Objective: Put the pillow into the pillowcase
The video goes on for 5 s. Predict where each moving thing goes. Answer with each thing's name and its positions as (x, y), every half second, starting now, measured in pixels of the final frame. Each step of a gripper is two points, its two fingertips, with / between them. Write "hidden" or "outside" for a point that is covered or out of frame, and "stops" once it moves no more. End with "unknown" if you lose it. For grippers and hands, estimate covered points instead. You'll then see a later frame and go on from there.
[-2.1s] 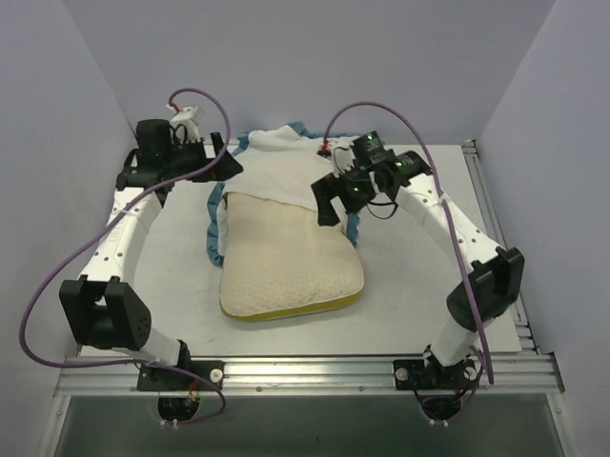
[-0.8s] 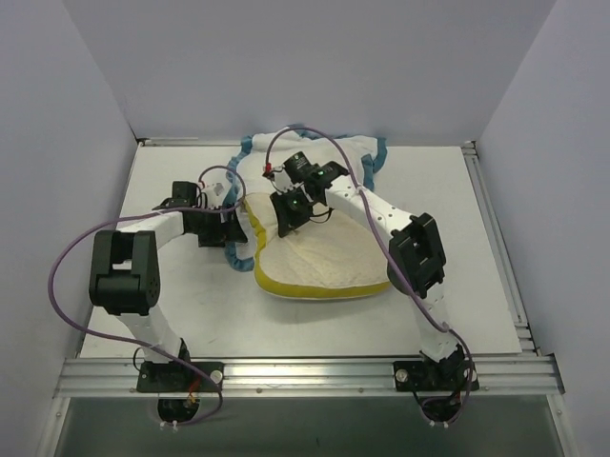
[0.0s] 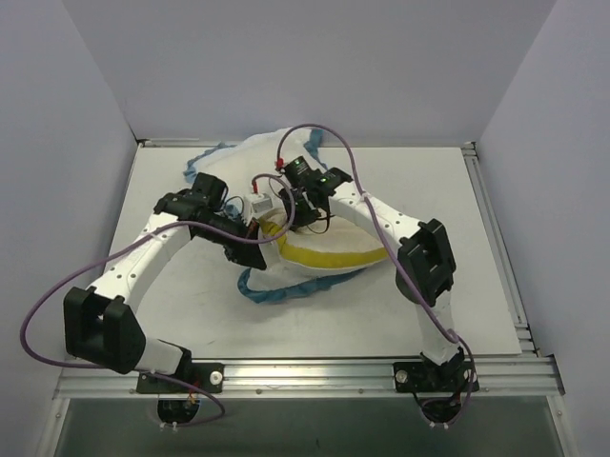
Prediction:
cream pillow with yellow edge: (303, 211) (291, 208) (301, 219) (294, 214) (275, 201) (270, 211) (269, 228) (265, 234) (257, 237) (257, 241) (257, 244)
white pillowcase with blue trim: (270, 209) (238, 209) (234, 209) (238, 207) (249, 202) (225, 205) (216, 227) (212, 233) (208, 234) (210, 234) (215, 233)
robot's left gripper: (266, 267)/(266, 267) (252, 262)/(260, 275) (255, 240)/(271, 255) (268, 238)/(268, 238) (314, 220)/(314, 220) (279, 234)/(283, 240) (277, 173)/(295, 186) (287, 181)/(303, 191) (293, 191)/(293, 191) (306, 189)/(306, 189) (314, 191)/(314, 191)
robot's right gripper: (292, 226)/(296, 225) (298, 225)/(306, 224) (355, 222)/(381, 232) (346, 256)/(351, 261) (307, 226)/(308, 230) (304, 245)/(306, 248) (319, 280)/(338, 285) (335, 218)/(349, 231) (330, 241)/(332, 242) (330, 246)/(332, 248) (329, 251)/(331, 253)

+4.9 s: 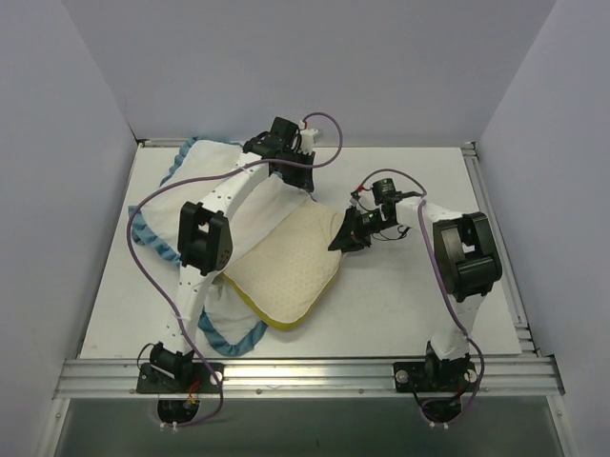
cream pillow with yellow edge: (256, 244) (258, 244) (259, 244) (265, 229) (283, 212) (286, 210) (270, 197) (267, 196) (268, 192) (259, 192) (233, 230)
white pillowcase with blue trim: (214, 233) (220, 232) (225, 231) (248, 224) (258, 200) (256, 193) (245, 189) (243, 190) (244, 188) (240, 191) (204, 229)
robot's left gripper: (314, 190)/(314, 190) (300, 194)/(307, 199) (288, 192)/(288, 192) (339, 197)/(339, 197) (316, 187)/(330, 191) (229, 248)/(249, 262) (272, 295)/(272, 295) (269, 239)/(277, 267) (243, 267)/(245, 295) (276, 287)/(276, 287) (301, 296)/(301, 296)
robot's right gripper: (329, 250)/(331, 252) (330, 253)/(332, 255) (330, 254)/(332, 256) (316, 212)/(318, 215) (347, 201)/(356, 214) (324, 256)/(343, 275) (298, 231)/(299, 235) (290, 228)/(291, 232) (310, 219)/(311, 223) (306, 218)/(307, 222) (280, 243)/(281, 246)

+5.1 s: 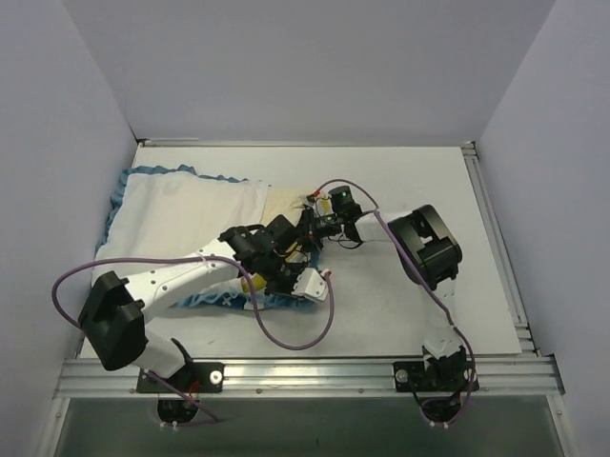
cream pillow with yellow edge: (227, 240) (236, 238) (239, 237) (236, 239) (242, 237) (259, 253) (276, 266) (284, 266) (277, 264) (289, 227) (270, 231)
white pillowcase with blue trim: (194, 239) (189, 242) (187, 243) (184, 242) (194, 236) (203, 239) (212, 243) (218, 249) (211, 246) (265, 217) (241, 227)
robot's left gripper: (299, 296)/(298, 299) (243, 219)/(257, 243) (274, 205)/(287, 228) (242, 166)/(255, 186) (283, 182)/(283, 182) (278, 162)/(278, 162) (259, 263)/(259, 299) (280, 198)/(302, 218) (311, 221)/(311, 221) (372, 199)/(373, 199) (270, 203)/(293, 217)
robot's right gripper: (283, 250)/(285, 253) (308, 264)/(323, 273) (329, 243)/(345, 254) (304, 239)/(319, 250) (309, 234)/(311, 236) (344, 145)/(347, 143) (376, 277)/(390, 248) (368, 245)/(392, 258) (343, 254)/(349, 261) (332, 194)/(333, 198) (353, 214)/(363, 241)

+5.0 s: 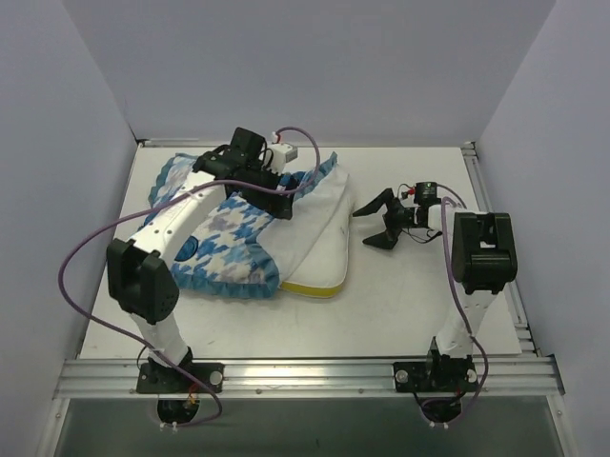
cream pillow with yellow edge: (270, 231) (268, 234) (279, 233) (249, 257) (243, 262) (273, 251) (355, 216) (330, 217) (275, 239) (261, 245) (279, 241)
white pillowcase with blue trim: (241, 227) (238, 229) (262, 236) (234, 262) (227, 268) (258, 256) (345, 221) (324, 231) (267, 250) (256, 254) (279, 252)
robot's left gripper: (270, 203)/(293, 217) (264, 259)/(287, 272) (377, 246)/(377, 246) (325, 256)/(331, 260) (302, 200)/(322, 212) (346, 237)/(346, 237) (465, 183)/(465, 183) (345, 125)/(345, 125) (188, 177)/(188, 177) (138, 185)/(138, 185) (206, 217)/(206, 217)
robot's right gripper: (353, 214)/(363, 241) (325, 255)/(336, 270) (299, 231)/(300, 235) (322, 230)/(323, 235) (339, 231)/(349, 243) (319, 235)/(320, 238) (425, 145)/(423, 147) (302, 186)/(304, 185) (217, 231)/(234, 223) (230, 226)/(250, 207) (289, 246)/(310, 242)

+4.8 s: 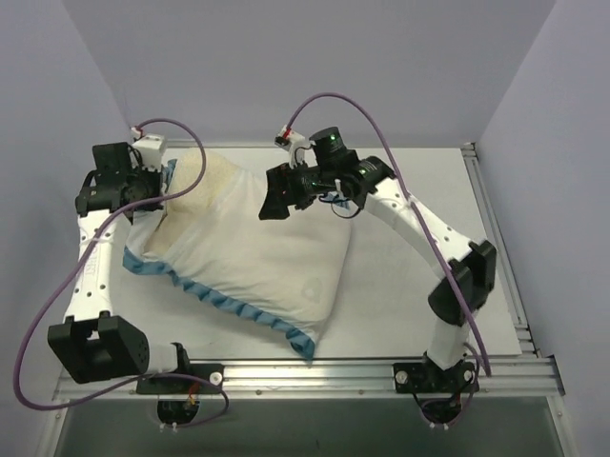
cream pillow with yellow edge: (248, 242) (325, 240) (352, 231) (346, 279) (342, 296) (341, 298) (342, 294) (327, 261) stops
white pillowcase with blue trim: (250, 253) (322, 251) (346, 243) (350, 290) (349, 303) (348, 304) (344, 301) (327, 273) (328, 270) stops
robot's left gripper: (162, 196)/(162, 196) (219, 227)/(220, 228) (230, 184)/(251, 195) (253, 186)/(268, 187) (257, 212)/(269, 217) (227, 240)/(238, 248) (232, 232)/(232, 232) (187, 214)/(201, 220) (232, 222)/(248, 225) (233, 233)/(250, 228) (239, 242)/(252, 236)
robot's right gripper: (261, 215)/(280, 203) (349, 231)/(370, 228) (354, 183)/(381, 179) (342, 243)/(343, 242) (333, 212)/(350, 204) (312, 245)/(326, 239) (331, 250)/(333, 249) (319, 221)/(320, 218) (302, 192)/(312, 181) (295, 228)/(299, 223) (293, 224)/(295, 222)

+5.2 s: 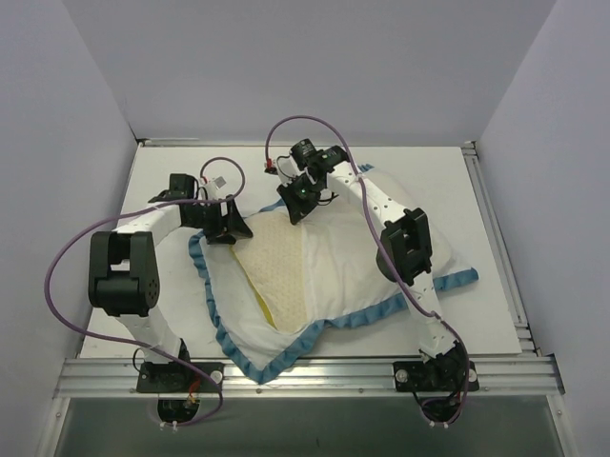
cream pillow with yellow edge: (329, 257) (353, 250) (357, 259) (366, 260) (367, 256) (364, 244) (357, 243) (353, 248) (351, 254) (354, 241) (346, 240)
white pillowcase with blue trim: (330, 268) (353, 260) (357, 266) (359, 267) (360, 264) (359, 255) (352, 254) (349, 255) (348, 257) (353, 244) (343, 246)
robot's left gripper: (236, 241)/(252, 234) (282, 228)/(283, 226) (269, 229)/(274, 217) (208, 220)/(224, 210) (198, 234)/(217, 224) (249, 241)/(266, 236) (280, 235)/(289, 229) (241, 218)/(243, 217) (256, 204)/(256, 204) (279, 217)/(279, 217) (245, 182)/(260, 178)
robot's right gripper: (292, 224)/(293, 222) (269, 224)/(270, 223) (283, 225)/(286, 223) (266, 269)/(288, 245) (283, 262)/(286, 259) (281, 214)/(284, 214) (274, 200)/(276, 202) (294, 227)/(297, 227) (271, 255)/(274, 253) (273, 219)/(281, 219) (310, 204)/(336, 207)

